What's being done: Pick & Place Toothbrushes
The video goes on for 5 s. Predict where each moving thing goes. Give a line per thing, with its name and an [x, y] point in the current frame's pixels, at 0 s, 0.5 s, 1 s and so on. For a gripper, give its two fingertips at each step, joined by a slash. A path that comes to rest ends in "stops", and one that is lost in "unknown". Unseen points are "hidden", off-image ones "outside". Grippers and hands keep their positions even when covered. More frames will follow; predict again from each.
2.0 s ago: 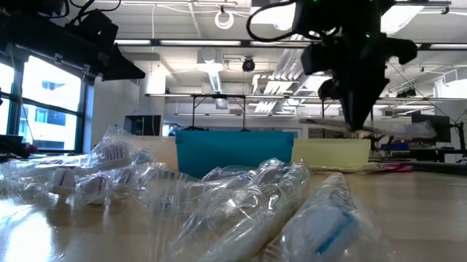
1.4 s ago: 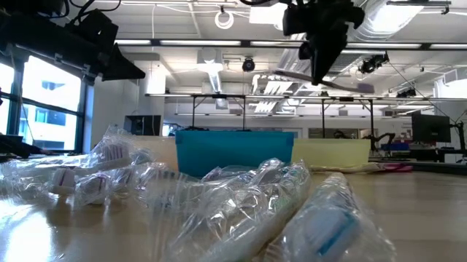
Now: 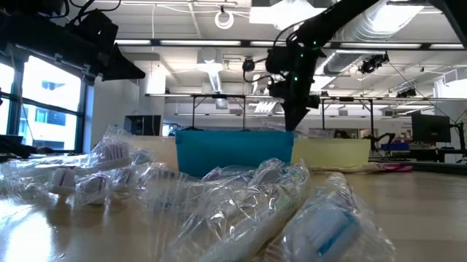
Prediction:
robot's right gripper: [291, 131]/[292, 131] [300, 146]/[301, 146] [299, 146]/[300, 146] [302, 152]/[304, 152] [300, 152]/[304, 152] [299, 152]/[304, 152] [280, 145]/[284, 146] [262, 136]/[267, 138] [253, 86]/[257, 88] [279, 69]/[283, 73] [296, 58]/[299, 63]

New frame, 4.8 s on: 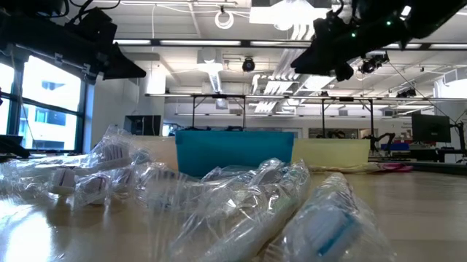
robot's left gripper: [146, 74]/[146, 74] [146, 74]/[146, 74] [146, 74]/[146, 74] [148, 73]/[148, 73] [150, 61]/[150, 61] [154, 78]/[154, 78] [150, 102]/[150, 102] [123, 109]/[123, 109] [112, 119]/[112, 119] [104, 139]/[101, 138] [103, 157]/[98, 157]
robot's right gripper: [292, 66]/[295, 70] [296, 56]/[299, 61] [295, 54]/[298, 59] [295, 54]/[297, 59] [294, 51]/[296, 57] [294, 51]/[296, 57] [294, 52]/[296, 57] [294, 52]/[296, 57] [294, 52]/[296, 57] [295, 58]/[297, 63] [295, 58]/[297, 63]

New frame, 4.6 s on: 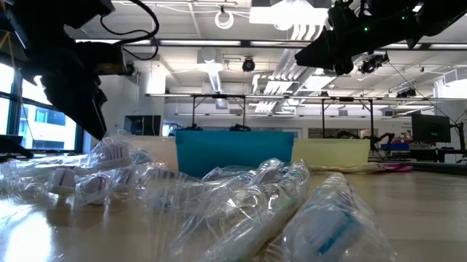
wrapped blue toothbrush: [91, 164] [91, 164] [91, 164] [91, 164] [92, 166] [99, 166] [104, 159] [110, 142] [134, 88] [136, 60] [138, 61]
robot's left gripper: [105, 140]/[103, 139] [102, 159]/[97, 160] [99, 161]/[93, 161] [102, 159]/[96, 161] [102, 176]/[95, 180] [103, 176]/[98, 178] [97, 179]/[95, 179] [103, 158]/[101, 158] [138, 95]/[138, 93] [138, 66]/[140, 65] [140, 67]/[142, 66]

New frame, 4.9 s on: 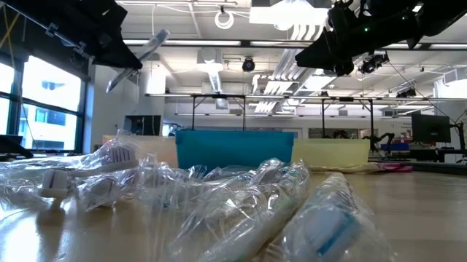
wrapped blue toothbrush: [138, 61] [140, 58] [150, 75] [155, 84] [164, 108] [152, 131] hidden hidden hidden hidden hidden
robot's left gripper: [140, 67]/[142, 66] [142, 65]/[145, 64] [152, 81]/[154, 79] [156, 91]/[159, 89] [165, 113]/[167, 111] [159, 135]/[161, 134] [155, 148]/[158, 147] stops

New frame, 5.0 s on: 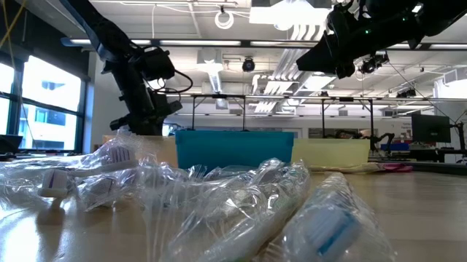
robot's left gripper: [157, 148]/[160, 148] [154, 149]/[157, 148] [152, 162]/[156, 161] [151, 162]/[159, 161] [150, 162]/[160, 161] [152, 161]/[162, 160] [158, 155]/[167, 154] [163, 123]/[170, 121] [184, 90]/[189, 88] [179, 74]/[182, 72] [151, 55]/[152, 50]

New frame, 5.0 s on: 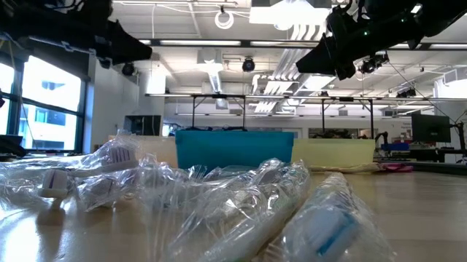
robot's left gripper: [151, 55]/[152, 50] [148, 48]/[149, 40] [148, 53]/[149, 45] [147, 55]/[148, 48] [148, 54]/[148, 46] [148, 53]/[148, 44] [150, 59]/[151, 50] [155, 53]/[154, 46] [141, 73]/[141, 73] [127, 93]/[127, 93] [124, 101]/[124, 101]

